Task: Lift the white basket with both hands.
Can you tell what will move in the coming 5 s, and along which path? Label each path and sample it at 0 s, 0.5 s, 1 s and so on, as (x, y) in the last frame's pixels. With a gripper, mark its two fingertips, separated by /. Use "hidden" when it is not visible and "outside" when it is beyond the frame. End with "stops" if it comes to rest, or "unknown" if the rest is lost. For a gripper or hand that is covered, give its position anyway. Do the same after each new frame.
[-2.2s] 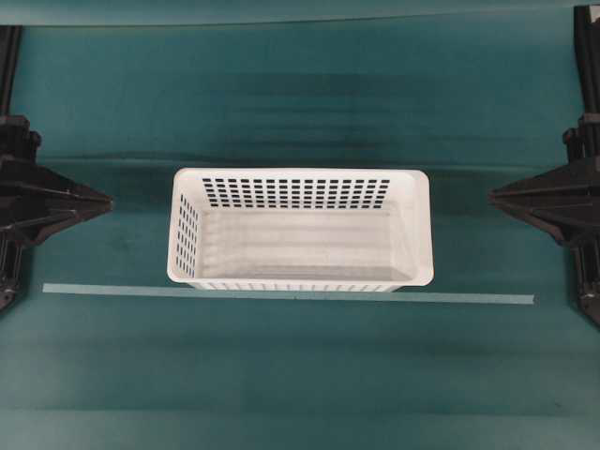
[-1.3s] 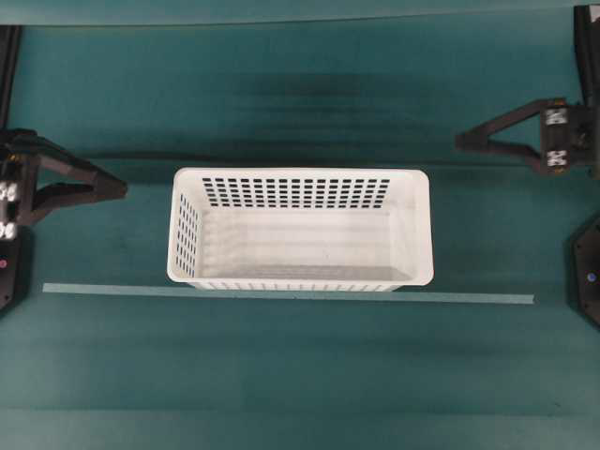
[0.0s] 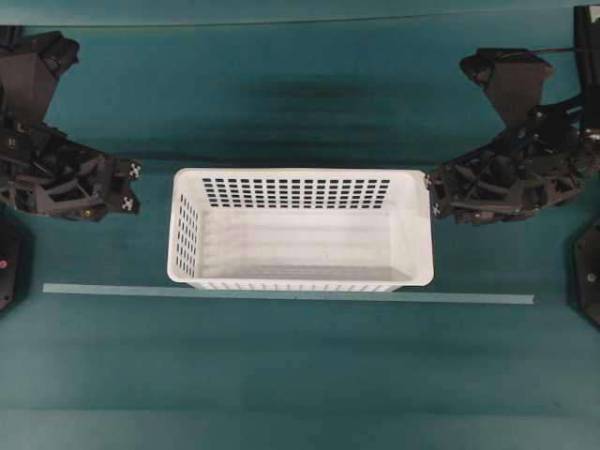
white perforated plastic basket: (300, 230) (300, 230) (300, 230) (300, 230) (300, 230) (301, 229) (302, 220) (306, 186) (309, 152) (311, 119) (309, 101)
robot's left gripper: (146, 203)/(151, 203) (136, 209)/(189, 209) (160, 226)/(215, 227) (174, 237)/(228, 239) (193, 238)/(241, 239) (211, 238)/(220, 238) (210, 234)/(218, 234) (200, 207)/(208, 206) (188, 165)/(197, 163) (163, 118)/(173, 116) (157, 90)/(167, 89)
robot's right gripper: (447, 217)/(457, 215) (395, 212)/(453, 211) (378, 237)/(435, 241) (369, 239)/(423, 245) (372, 239)/(416, 244) (388, 240)/(400, 241) (383, 234)/(394, 235) (388, 209)/(401, 211) (416, 177)/(431, 178) (447, 142)/(463, 143) (456, 121)/(473, 123)

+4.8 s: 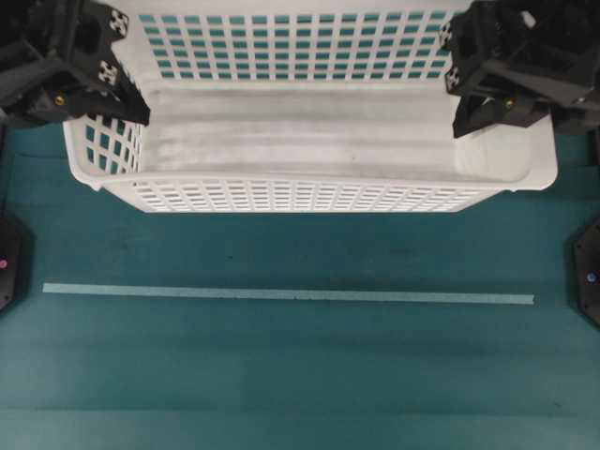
white perforated plastic basket: (308, 105) (310, 98) (303, 120) (293, 157) (294, 188) (294, 208) (293, 223) (297, 233) stops
robot's left gripper: (150, 98)/(160, 96) (153, 93)/(164, 92) (151, 122)/(162, 122) (164, 161)/(173, 162) (174, 194)/(183, 195) (174, 208)/(182, 210) (180, 218)/(188, 219) (192, 231)/(197, 232) (194, 229)/(199, 231) (204, 228)/(208, 229) (191, 226)/(223, 238)
robot's right gripper: (452, 125)/(469, 127) (452, 124)/(469, 126) (434, 141)/(450, 142) (406, 178)/(420, 178) (397, 210)/(410, 209) (394, 229)/(406, 228) (385, 245)/(397, 245) (390, 254)/(401, 254) (388, 254)/(400, 254) (389, 246)/(400, 246) (383, 246)/(404, 244)

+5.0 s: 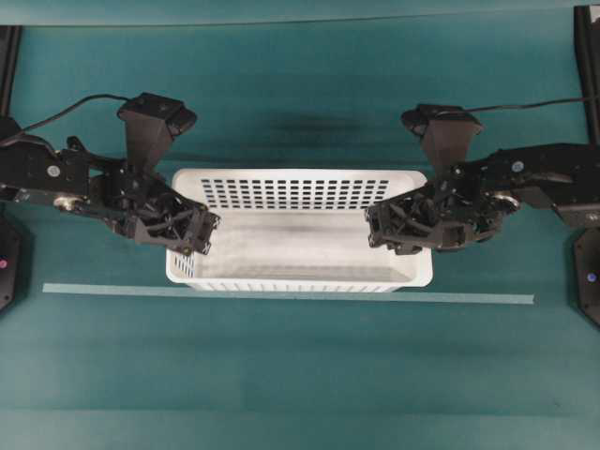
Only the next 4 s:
robot's left gripper: (191, 226)/(222, 238) (186, 221)/(233, 239) (161, 216)/(210, 235) (136, 194)/(179, 211) (95, 165)/(115, 195) (107, 142)/(100, 217) (76, 131)/(61, 219) (57, 127)/(39, 217) (59, 128)/(41, 218)
robot's right gripper: (384, 246)/(403, 244) (365, 247)/(418, 241) (380, 234)/(435, 230) (375, 209)/(424, 202) (366, 181)/(396, 151) (389, 186)/(404, 133) (454, 198)/(452, 113) (468, 207)/(465, 123) (467, 209)/(464, 125)

